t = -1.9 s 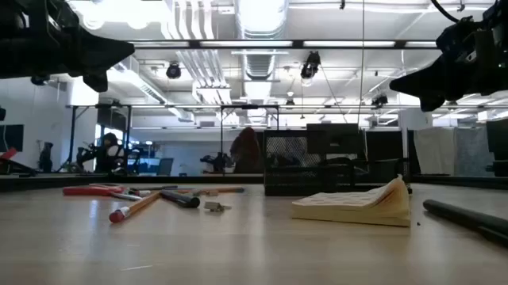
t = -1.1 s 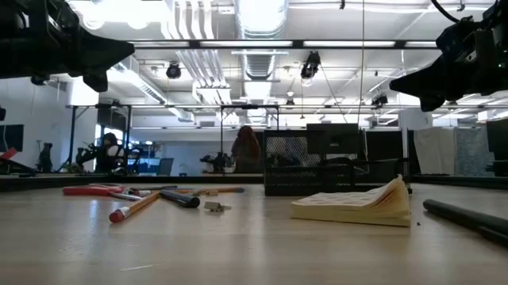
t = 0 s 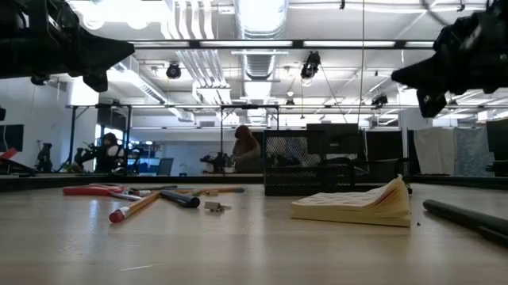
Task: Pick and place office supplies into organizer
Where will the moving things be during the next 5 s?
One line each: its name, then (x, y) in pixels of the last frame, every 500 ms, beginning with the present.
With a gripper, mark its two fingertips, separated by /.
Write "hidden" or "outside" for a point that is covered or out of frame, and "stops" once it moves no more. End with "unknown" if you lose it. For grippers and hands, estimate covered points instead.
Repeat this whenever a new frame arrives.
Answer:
robot's left gripper: (139, 61)/(139, 61) (139, 61)/(139, 61) outside (156, 11)/(156, 11) (157, 55)/(157, 54) (137, 118)/(130, 118) (123, 148)/(128, 149) (84, 164)/(94, 165) (90, 176)/(100, 176) (96, 183)/(107, 183) (109, 179)/(119, 179)
robot's right gripper: (391, 77)/(391, 78) (394, 26)/(394, 27) outside (356, 20)/(357, 20) (351, 61)/(358, 66) (338, 65)/(349, 73) (348, 83)/(360, 89) stops

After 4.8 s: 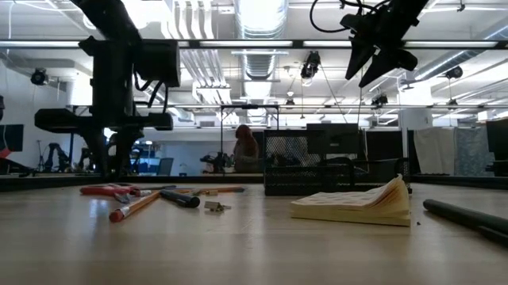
red-handled scissors: (111, 192) (111, 192) (111, 192) (112, 192) (112, 193) (132, 165) (187, 94) (242, 40) (285, 25) (290, 68) (299, 101)
robot's left gripper: (109, 177)/(118, 176) (114, 175)/(124, 175) (90, 178)/(121, 177) (102, 192)/(125, 191) (105, 196)/(122, 196) (109, 194)/(119, 194) (156, 132)/(163, 131) outside (300, 14)/(302, 9) (296, 67)/(300, 63) (284, 80)/(293, 74)
robot's right gripper: (348, 83)/(360, 89) (348, 83)/(360, 89) (349, 83)/(360, 89) (349, 83)/(360, 89) (352, 85)/(363, 90) (352, 85)/(363, 90) (357, 55)/(368, 61) (362, 27)/(372, 35) (355, 28)/(365, 37) (357, 28)/(368, 37) (359, 32)/(370, 40)

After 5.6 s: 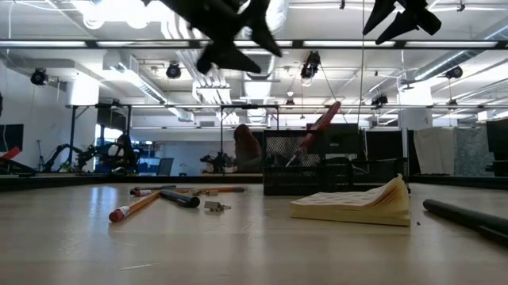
black pen: (475, 220) (475, 220) (475, 220) (475, 220) (475, 220) (475, 220) (482, 218) (488, 196) (441, 145) (360, 83) (295, 36)
robot's left gripper: (259, 71)/(277, 57) (200, 85)/(208, 78) (163, 103)/(167, 98) (155, 91)/(157, 84) (156, 91)/(157, 84) (156, 92)/(157, 85) (157, 93)/(158, 87) (157, 92)/(159, 86) (164, 86)/(166, 78) (164, 86)/(167, 79) (126, 115)/(130, 111)
robot's right gripper: (364, 38)/(375, 46) (401, 62)/(419, 76) (434, 85)/(479, 99) (421, 150)/(475, 155) (487, 173)/outside (456, 223)/outside (487, 234)/outside outside (398, 27)/(399, 28) outside (283, 16)/(284, 17)

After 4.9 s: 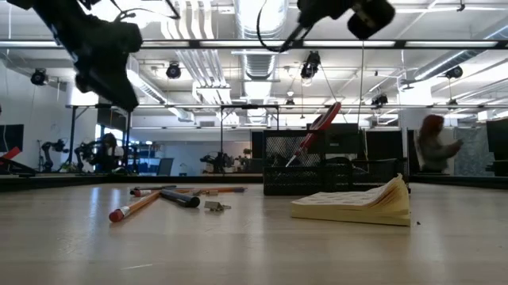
black pen: (295, 34) (296, 41) (297, 49) (298, 56) (307, 69) (316, 82) (320, 95) (303, 113) (298, 143) stops
robot's left gripper: (133, 111)/(136, 107) (125, 115)/(129, 112) (124, 116)/(130, 112) (117, 119)/(123, 116) (107, 123)/(113, 121) (114, 122)/(120, 118) (121, 119)/(128, 115) (123, 119)/(129, 115) (123, 119)/(129, 115) (123, 119)/(129, 115) (121, 122)/(125, 117)
robot's right gripper: (301, 23)/(302, 24) (286, 42)/(287, 43) (315, 63)/(315, 62) (302, 57)/(301, 56) (311, 55)/(310, 54) (335, 89)/(334, 89) (331, 95)/(330, 95) (313, 107)/(311, 106) (315, 114)/(308, 110) (326, 63)/(330, 65) (382, 36)/(392, 47)

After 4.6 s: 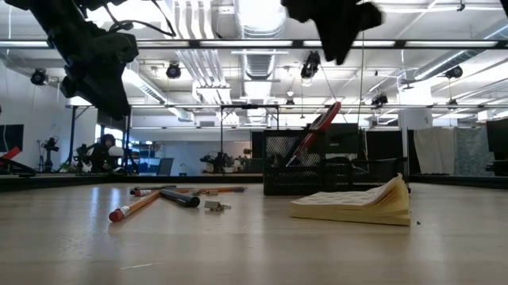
yellow sticky note pad: (353, 206) (353, 206) (353, 206) (353, 206) (353, 206) (352, 206) (344, 207) (326, 210) (320, 211) stops
robot's left gripper: (123, 119)/(129, 115) (121, 123)/(124, 116) (159, 82)/(158, 64) (188, 66)/(189, 49) (277, 59)/(278, 56) (291, 171)/(292, 169) (297, 182)/(299, 181) (276, 204)/(278, 202) (259, 194)/(261, 193) (261, 218)/(262, 217) (237, 238)/(238, 237)
robot's right gripper: (339, 58)/(346, 61) (388, 46)/(398, 57) (390, 83)/(393, 85) (405, 131)/(405, 131) (395, 170)/(395, 170) (379, 188)/(379, 188) (363, 203)/(363, 203) (360, 197)/(360, 197) (368, 205)/(368, 205) (337, 178)/(337, 178) (299, 188)/(300, 189)

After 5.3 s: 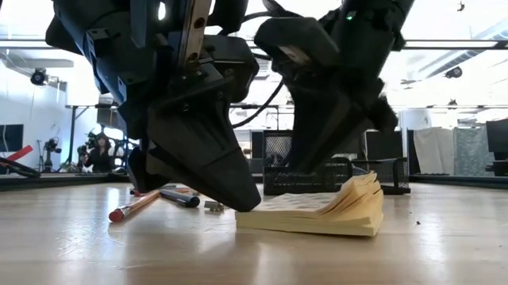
yellow sticky note pad: (313, 211) (303, 212) (297, 211) (291, 211) (279, 210) (273, 211) (275, 212) (277, 212) stops
robot's left gripper: (227, 248)/(228, 247) (210, 260)/(211, 259) (202, 258)/(203, 257) (216, 227)/(217, 226) (219, 183)/(220, 182) (198, 176)/(198, 174) (162, 210)/(162, 209) (174, 212)/(175, 211) (180, 210)/(181, 208) (210, 200)/(211, 198) (206, 205)/(208, 202)
robot's right gripper: (299, 170)/(308, 173) (308, 205)/(316, 207) (255, 153)/(263, 160) (336, 149)/(341, 149) (275, 84)/(283, 93) (293, 192)/(301, 194) (302, 200)/(308, 201) (298, 167)/(303, 170) (310, 169)/(316, 171) (342, 209)/(346, 209) (345, 216)/(349, 216)

